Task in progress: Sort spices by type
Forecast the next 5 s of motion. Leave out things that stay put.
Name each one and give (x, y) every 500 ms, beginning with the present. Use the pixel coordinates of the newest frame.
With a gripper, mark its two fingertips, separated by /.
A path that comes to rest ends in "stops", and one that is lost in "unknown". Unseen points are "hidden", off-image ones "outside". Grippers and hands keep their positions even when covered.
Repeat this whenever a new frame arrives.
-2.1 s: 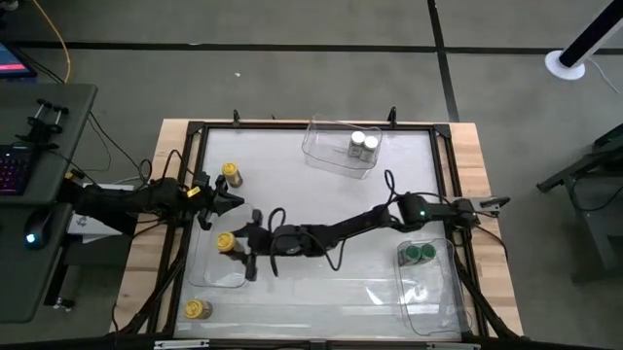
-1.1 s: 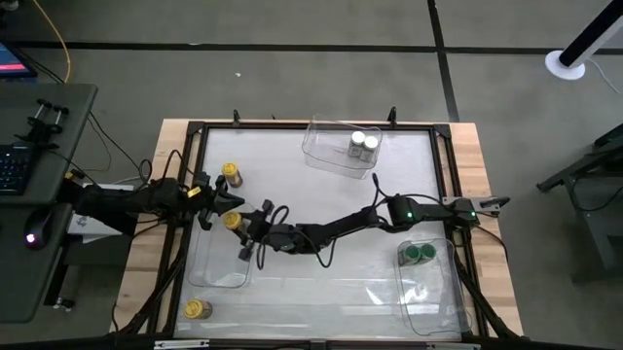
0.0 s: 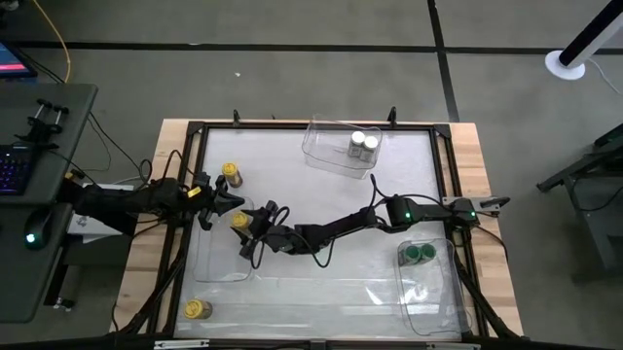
robot's right gripper: (231, 226)/(240, 211) (227, 226)/(236, 210) (225, 233)/(233, 214) (243, 255)/(246, 235) (262, 203)/(264, 186) (249, 146)/(254, 139) (235, 160)/(235, 160) (231, 158)/(231, 158) (229, 160)/(229, 160) (228, 168)/(228, 168) (230, 170)/(230, 170)

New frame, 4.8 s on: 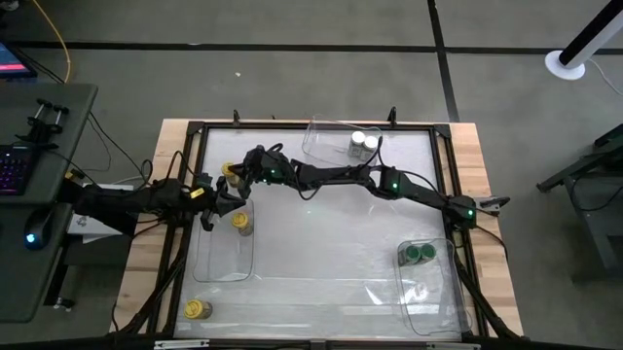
yellow-capped spice jar: (233, 175) (234, 173) (239, 170) (248, 166) (253, 166) (254, 168) (255, 170) (256, 170) (258, 168) (258, 168) (261, 163)
robot's right gripper: (229, 168)/(229, 168) (231, 168)/(231, 168) (237, 166)/(237, 166) (248, 161)/(248, 161) (263, 159)/(263, 159) (281, 167)/(281, 167) (279, 167)/(279, 167) (265, 172)/(268, 165) (257, 171)/(265, 155) (258, 178)/(266, 162) (262, 172)/(268, 161)

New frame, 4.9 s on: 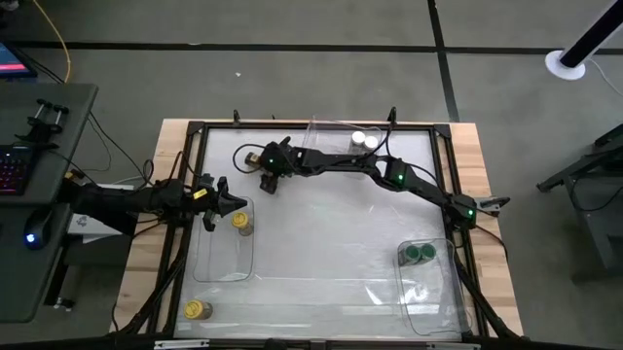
yellow-capped spice jar: (260, 163) (266, 166) (258, 183) (248, 253) (248, 244) (252, 240) (256, 236) (260, 233) (263, 230) (255, 244) (241, 253)
robot's right gripper: (261, 175)/(268, 161) (274, 175)/(278, 163) (276, 180)/(279, 166) (259, 268)/(257, 251) (254, 253)/(257, 238) (260, 250)/(264, 236) (262, 247)/(266, 234) (270, 247)/(274, 235) (281, 246)/(285, 233) (260, 258)/(264, 244) (246, 273)/(249, 259)

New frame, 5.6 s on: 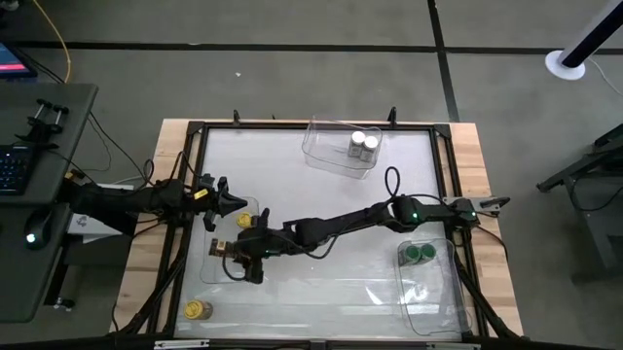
yellow-capped spice jar: (247, 225) (248, 224) (248, 224) (257, 222) (266, 219) (274, 219) (277, 220) stops
yellow-capped spice jar: (226, 249) (231, 243) (236, 238) (243, 239) (249, 240) (258, 244) (266, 244) (271, 241) (275, 242) (278, 245) (274, 252)
clear plastic bin: (231, 240) (231, 240) (232, 240) (239, 239) (248, 238) (257, 238) (263, 240) stops
robot's right gripper: (232, 260)/(234, 246) (244, 255)/(245, 241) (244, 248)/(246, 234) (253, 251)/(254, 237) (261, 252)/(262, 238) (272, 253)/(273, 239) (276, 253)/(276, 239) (284, 254)/(287, 240) (283, 254)/(288, 241) (288, 253)/(294, 239) (283, 255)/(290, 240)

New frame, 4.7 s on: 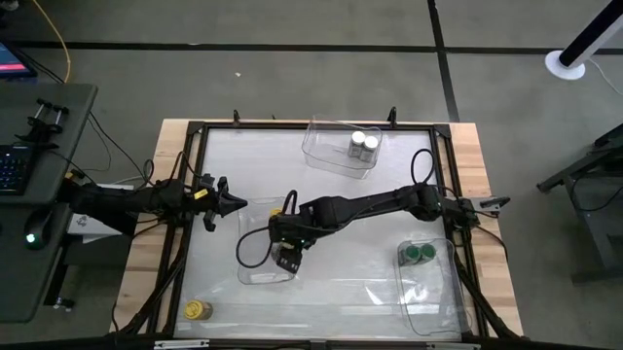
yellow-capped spice jar: (278, 249) (271, 254) (264, 260) hidden hidden hidden hidden hidden hidden (264, 238) (264, 237)
robot's right gripper: (286, 255)/(293, 240) (278, 255)/(285, 240) (250, 275)/(252, 259) (245, 269)/(245, 269) (244, 267)/(244, 267) (250, 264)/(250, 264) (253, 256)/(253, 256) (256, 243)/(256, 243) (243, 231)/(243, 231) (253, 263)/(253, 263) (263, 243)/(263, 243)

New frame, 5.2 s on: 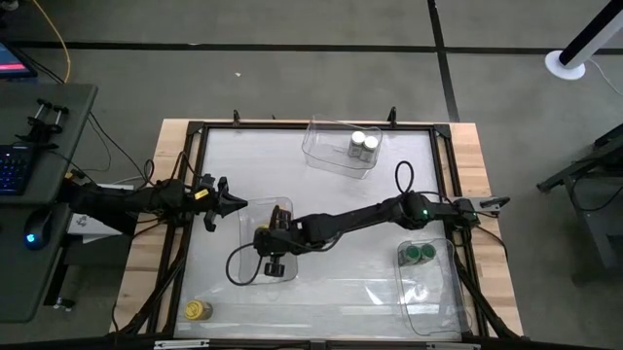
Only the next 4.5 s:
yellow-capped spice jar: (265, 236) (263, 223) stops
robot's right gripper: (263, 243)/(263, 243) (261, 227)/(261, 227) (243, 257)/(243, 257) (223, 310)/(221, 295) (219, 318)/(217, 296) (216, 296)/(215, 275) (259, 249)/(259, 248) (271, 282)/(271, 281) (220, 312)/(220, 312) (220, 318)/(220, 318)

